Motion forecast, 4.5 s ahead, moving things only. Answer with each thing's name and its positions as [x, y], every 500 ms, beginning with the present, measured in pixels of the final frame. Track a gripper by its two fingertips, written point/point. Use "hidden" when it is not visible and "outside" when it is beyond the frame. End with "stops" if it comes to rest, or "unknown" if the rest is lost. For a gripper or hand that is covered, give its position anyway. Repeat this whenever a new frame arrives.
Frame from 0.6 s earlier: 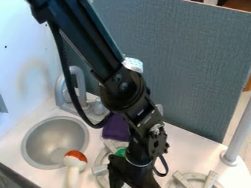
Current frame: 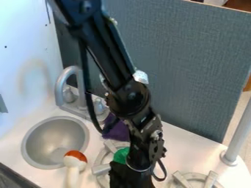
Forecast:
black robot gripper: [115, 187]/[140, 187] outside outside outside [164, 187]/[176, 187] [188, 187]/[201, 187] [188, 187]/[208, 187] [182, 187]/[212, 187] [152, 166]/[183, 177] [111, 141]/[140, 153]

